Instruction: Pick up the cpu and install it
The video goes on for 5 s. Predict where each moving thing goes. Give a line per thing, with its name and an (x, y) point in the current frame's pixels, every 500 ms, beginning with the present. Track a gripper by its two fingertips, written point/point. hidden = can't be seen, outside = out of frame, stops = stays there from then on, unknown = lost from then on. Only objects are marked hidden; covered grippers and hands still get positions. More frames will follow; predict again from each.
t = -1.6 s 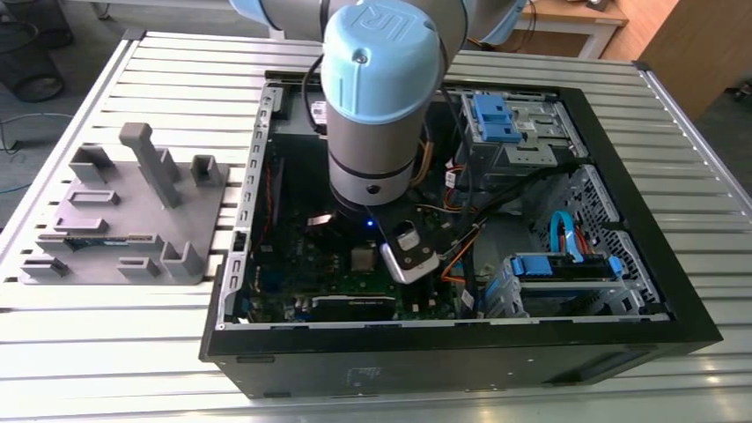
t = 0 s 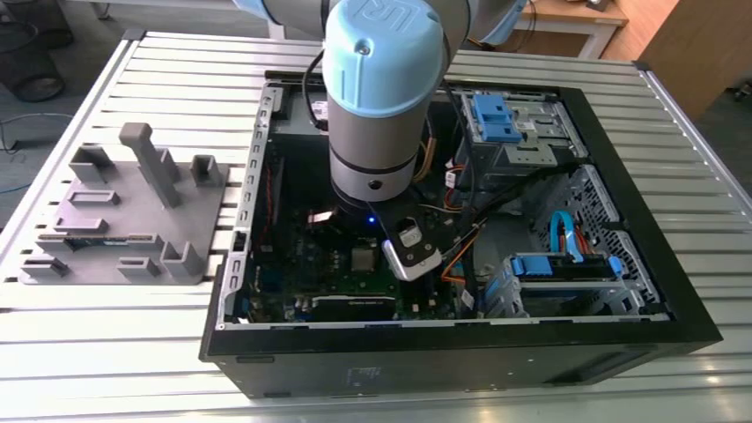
gripper: (387, 275)/(359, 277) (384, 276)/(363, 277) (377, 276)/(370, 277) stops

